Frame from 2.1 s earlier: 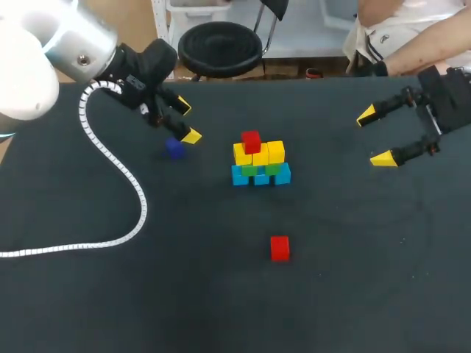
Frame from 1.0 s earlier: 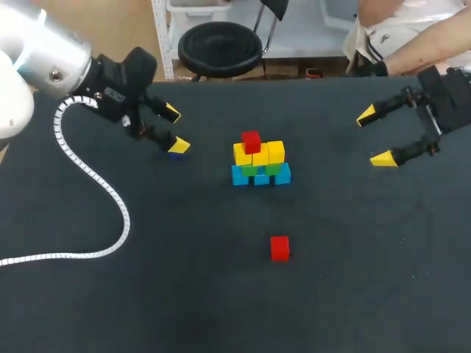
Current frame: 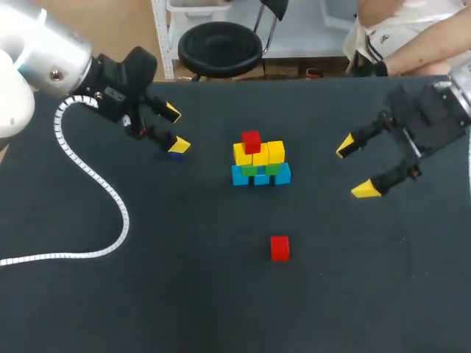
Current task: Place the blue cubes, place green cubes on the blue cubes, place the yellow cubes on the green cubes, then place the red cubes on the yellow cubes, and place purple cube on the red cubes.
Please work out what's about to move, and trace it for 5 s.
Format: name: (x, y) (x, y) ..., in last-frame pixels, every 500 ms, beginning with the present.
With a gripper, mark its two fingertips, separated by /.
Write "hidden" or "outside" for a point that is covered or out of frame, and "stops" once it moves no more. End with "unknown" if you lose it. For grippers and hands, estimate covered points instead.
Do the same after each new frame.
red cube: (280, 249) (280, 249) (280, 249) (280, 249) (280, 249) (291, 232) (305, 210) (307, 193) (308, 176) (308, 163) (307, 153)
robot's right gripper: (354, 192)/(340, 156) (312, 246)/(302, 206) (290, 267)/(284, 229) (291, 263)/(283, 223) (282, 258)/(275, 226) (286, 241)/(283, 228) (307, 217)/(303, 203) (314, 181)/(309, 166) (312, 176)/(307, 162) (312, 176)/(307, 162) (313, 165)/(309, 152)

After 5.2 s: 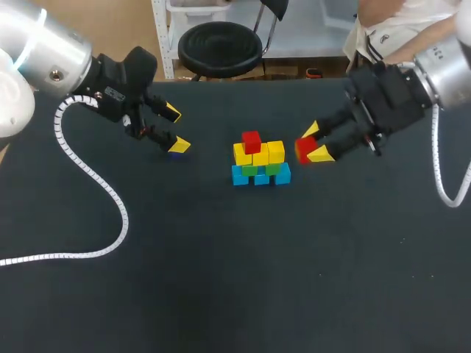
red cube: (307, 149) (297, 148) (288, 148) (286, 152) (288, 145) (280, 141) (277, 142) (273, 142) (271, 141) stops
robot's right gripper: (309, 157)/(305, 143) (296, 155)/(291, 142) (291, 153)/(287, 141) (286, 162)/(282, 150) (291, 150)/(287, 139) (283, 147)/(279, 137) (277, 149)/(273, 139) (275, 149)/(272, 139) (274, 146)/(270, 137) stops

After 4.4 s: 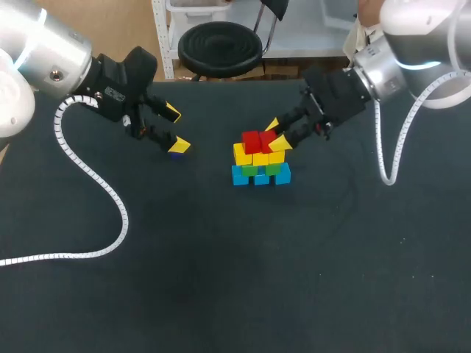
robot's left gripper: (177, 120)/(185, 147) (177, 120)/(185, 147) (177, 120)/(185, 147) (177, 120)/(185, 147) (177, 120)/(185, 147) (177, 120)/(185, 147) (177, 120)/(185, 147) (176, 119)/(184, 147) (156, 123)/(169, 147) (161, 126)/(175, 146) (154, 132)/(170, 152)
robot's right gripper: (271, 147)/(267, 137) (271, 146)/(267, 136) (271, 145)/(267, 136) (270, 146)/(266, 136) (275, 149)/(265, 121) (298, 148)/(287, 117) (313, 155)/(304, 122) stops

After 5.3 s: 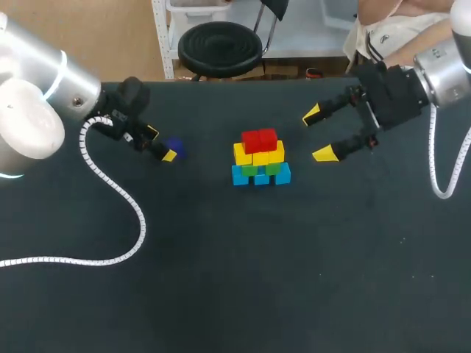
purple cube: (175, 149) (175, 149) (176, 149) (176, 148) (178, 146) (185, 141) (196, 139) (217, 145) (226, 143) (246, 143) (266, 143)
robot's left gripper: (155, 137)/(172, 157) (164, 141)/(180, 161) (168, 145)/(184, 165) (174, 151)/(179, 158) (173, 145)/(177, 153) (175, 139)/(177, 149) (196, 139)/(197, 150) (216, 144)/(218, 157) (225, 141)/(226, 154) (237, 139)/(236, 152) (282, 150)/(280, 164)

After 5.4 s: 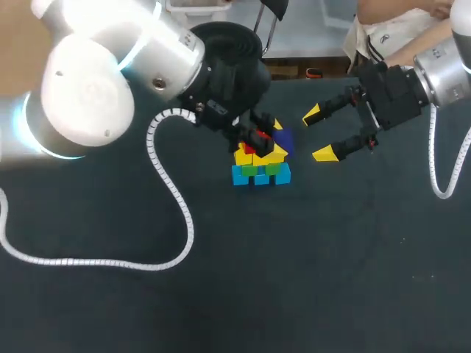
purple cube: (283, 143) (267, 138) (267, 137) (266, 134) (265, 133) (263, 132) stops
robot's left gripper: (283, 140)/(282, 153) (266, 137)/(267, 150) (265, 134)/(267, 147) (262, 131)/(265, 143) (262, 131)/(265, 142) (259, 133)/(261, 143) (259, 128)/(262, 138) (256, 127)/(259, 137) (259, 125)/(262, 135) (257, 129)/(260, 139) (256, 124)/(262, 143)

